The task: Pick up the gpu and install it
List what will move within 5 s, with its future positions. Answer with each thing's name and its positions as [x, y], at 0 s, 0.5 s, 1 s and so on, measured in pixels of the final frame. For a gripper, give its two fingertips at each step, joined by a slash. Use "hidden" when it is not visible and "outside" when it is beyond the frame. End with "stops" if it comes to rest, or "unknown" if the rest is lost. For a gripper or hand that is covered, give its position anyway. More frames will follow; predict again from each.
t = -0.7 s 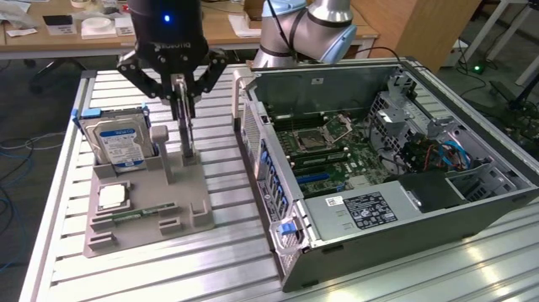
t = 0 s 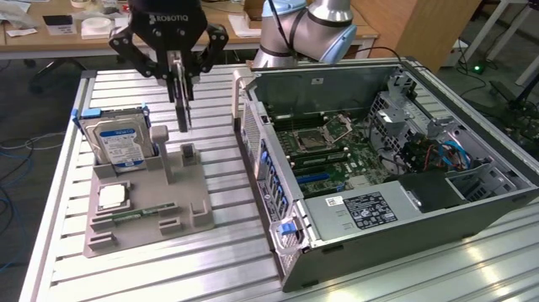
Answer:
graphics card: [180, 95] [180, 93] [182, 91] [190, 90] [197, 90] [205, 89] [215, 88] [226, 87] [237, 86] [251, 86] [264, 85]
gripper: [189, 99]/[175, 100] [188, 96]/[174, 97] [189, 96]/[175, 97] [194, 96]/[181, 97] [202, 95]/[189, 96] [211, 94]/[198, 95] [220, 93]/[207, 95] [229, 93]/[216, 94] [240, 92]/[228, 93] [252, 91]/[240, 92] [264, 90]/[252, 91]

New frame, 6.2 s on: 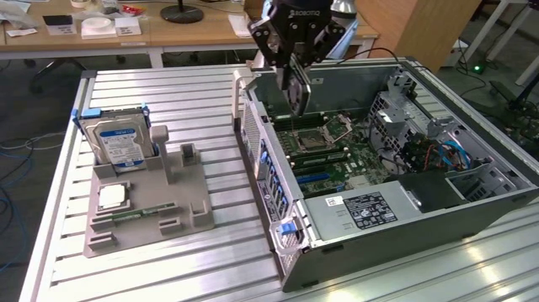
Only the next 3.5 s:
graphics card: [295, 83] [309, 82] [323, 82] [336, 81] [348, 80] [360, 80] [370, 79] [376, 78]
gripper: [294, 87]/[283, 88] [306, 86]/[296, 87] [318, 85]/[308, 86] [330, 84]/[320, 85] [342, 83]/[332, 84] [354, 83]/[344, 83] [365, 82]/[355, 82] [373, 81]/[363, 82]

